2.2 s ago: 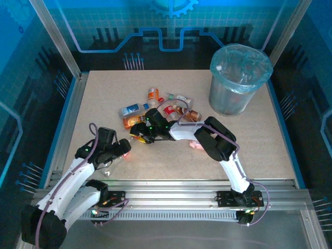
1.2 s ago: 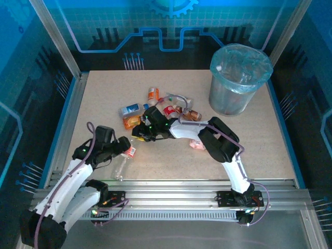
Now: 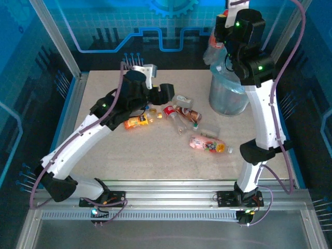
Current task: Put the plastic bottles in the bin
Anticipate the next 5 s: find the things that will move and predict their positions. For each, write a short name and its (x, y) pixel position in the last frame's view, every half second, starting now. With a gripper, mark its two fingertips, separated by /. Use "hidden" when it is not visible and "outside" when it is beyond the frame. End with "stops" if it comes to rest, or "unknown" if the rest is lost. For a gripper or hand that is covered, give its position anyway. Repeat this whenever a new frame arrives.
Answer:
clear cola bottle with red label: (215, 40) hidden hidden (228, 76) (229, 76) hidden hidden (234, 77) stops
robot's left gripper: (157, 88)/(172, 88) (171, 89)/(186, 91) (172, 90)/(187, 92) (172, 91)/(187, 94) (173, 92)/(188, 94) (173, 92)/(188, 94) (168, 92)/(184, 95) (151, 108)/(167, 111) (131, 125)/(148, 125) (128, 128)/(145, 127) (127, 128)/(144, 128)
robot's right gripper: (222, 18)/(230, 17) (219, 33)/(225, 33) (219, 55)/(227, 54) (223, 65)/(232, 65) (224, 69)/(235, 71) (225, 63)/(237, 65) (207, 58)/(221, 58) (171, 82)/(184, 77) (159, 100)/(168, 97) (159, 106)/(168, 103) (159, 108)/(168, 104)

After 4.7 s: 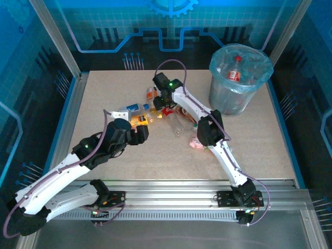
second clear cola bottle with red label: (171, 117) (172, 117) (172, 117) (172, 118) (171, 118) (171, 119) (171, 117) (170, 110) (165, 103) (156, 101) (151, 102)
robot's left gripper: (128, 129)/(145, 128) (127, 128)/(144, 127) (127, 127)/(144, 127) (127, 127)/(144, 126) (128, 125)/(146, 124) (128, 125)/(146, 124) (128, 125)/(145, 124) (129, 123)/(147, 122) (148, 119)/(163, 119) (154, 117)/(167, 117) (153, 117)/(160, 116)
robot's right gripper: (159, 107)/(168, 103) (160, 105)/(168, 102) (162, 99)/(167, 97) (165, 109)/(175, 105) (164, 112)/(174, 108) (163, 114)/(172, 111) (166, 114)/(172, 112) (169, 108)/(174, 107) (162, 97)/(167, 96) (154, 96)/(158, 95) (151, 96)/(159, 94)

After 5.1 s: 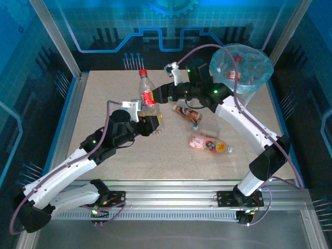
clear cola bottle with red label: (233, 77) (233, 77) (233, 77) (233, 77) (233, 77) hidden hidden (226, 86) stops
second clear cola bottle with red label: (150, 102) (153, 109) (153, 112) (154, 112) (183, 79) hidden hidden (223, 79) (223, 79) (222, 80) (223, 82)
bin with blue liner: (239, 79) (239, 79) (239, 79) (239, 79) (239, 79) (239, 79) (238, 79) (234, 82) stops
robot's left gripper: (152, 117)/(158, 117) (150, 123)/(156, 127) (149, 124)/(156, 130) (141, 118)/(156, 130) (136, 114)/(153, 126) (135, 113)/(152, 123) (137, 113)/(155, 123) stops
robot's right gripper: (151, 95)/(160, 92) (150, 87)/(157, 79) (148, 92)/(153, 85) (150, 90)/(153, 86) (182, 56)/(189, 53) (218, 24)/(226, 22) (219, 42)/(226, 41) (216, 63)/(222, 62) (219, 68)/(229, 68) (214, 66)/(227, 67) (210, 48)/(219, 48)

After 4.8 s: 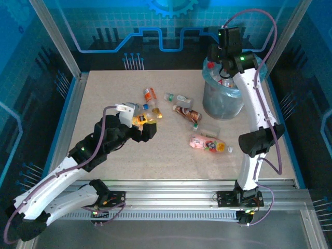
clear cola bottle with red label: (228, 87) hidden hidden hidden (234, 92) (234, 92) (234, 92) (234, 92) (234, 92) (234, 92) hidden
second clear cola bottle with red label: (223, 81) (225, 84) (226, 86) (228, 86) (228, 86) (228, 86) (228, 86) (228, 86) (228, 86) (228, 86) hidden
pink label bottle: (210, 145) (210, 145) (210, 145) (210, 145) (210, 145) (210, 145) (210, 145) (209, 144) (204, 139) (200, 135) (198, 80)
robot's left gripper: (137, 114)/(155, 122) (136, 114)/(155, 121) (137, 114)/(156, 121) (132, 112)/(151, 117) (115, 117)/(135, 114) (119, 126)/(138, 123) (142, 127)/(156, 139) (153, 140)/(159, 160) (153, 143)/(158, 164) (152, 140)/(157, 162) (156, 122)/(164, 145)
robot's right gripper: (213, 52)/(226, 53) (205, 59)/(210, 59) (209, 68)/(216, 68) (203, 54)/(217, 56) (159, 75)/(173, 69) (177, 123)/(186, 114) (198, 148)/(202, 134) (200, 150)/(203, 136) (198, 150)/(200, 137) (189, 138)/(191, 129) (187, 74)/(195, 64)

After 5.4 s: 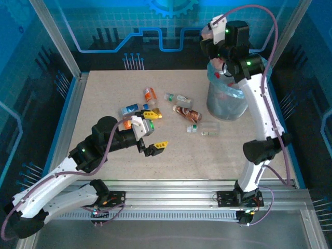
pink label bottle: (214, 50) (230, 57) (229, 72) (229, 74) (228, 77) stops
robot's left gripper: (159, 118)/(168, 141) (154, 115)/(164, 138) (154, 115)/(165, 137) (160, 112)/(171, 132) (157, 110)/(170, 129) (156, 110)/(170, 128) (153, 111)/(167, 129) (138, 107)/(157, 121) (110, 115)/(133, 117) (112, 127)/(131, 123) (123, 122)/(137, 117)
robot's right gripper: (205, 42)/(216, 37) (224, 41)/(236, 40) (223, 56)/(236, 55) (223, 64)/(241, 64) (221, 59)/(236, 59) (225, 71)/(233, 71) (221, 63)/(237, 63) (177, 68)/(193, 61) (158, 104)/(170, 98) (165, 114)/(177, 112) (159, 113)/(169, 117)

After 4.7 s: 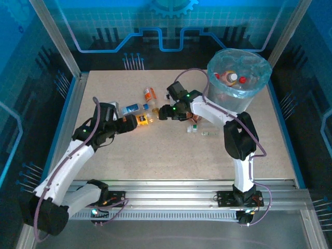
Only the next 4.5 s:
orange juice bottle with yellow cap: (141, 120) (141, 120) (141, 120) (141, 120) (141, 120) (141, 120) (145, 114) (148, 108) (168, 88) (203, 56)
robot's left gripper: (116, 125)/(133, 121) (127, 116)/(141, 112) (131, 118)/(144, 113) (131, 121)/(144, 117) (131, 122)/(144, 117) (131, 122)/(144, 117) (128, 115)/(142, 110) (118, 108)/(133, 103) (126, 103)/(142, 103) (145, 102)/(160, 106)
robot's right gripper: (162, 118)/(173, 118) (160, 111)/(168, 116) (157, 112)/(164, 118) (156, 113)/(161, 119) (156, 113)/(160, 118) (157, 114)/(160, 117) (159, 113)/(162, 116) (162, 107)/(166, 109) (177, 78)/(181, 78) (231, 40)/(239, 40)

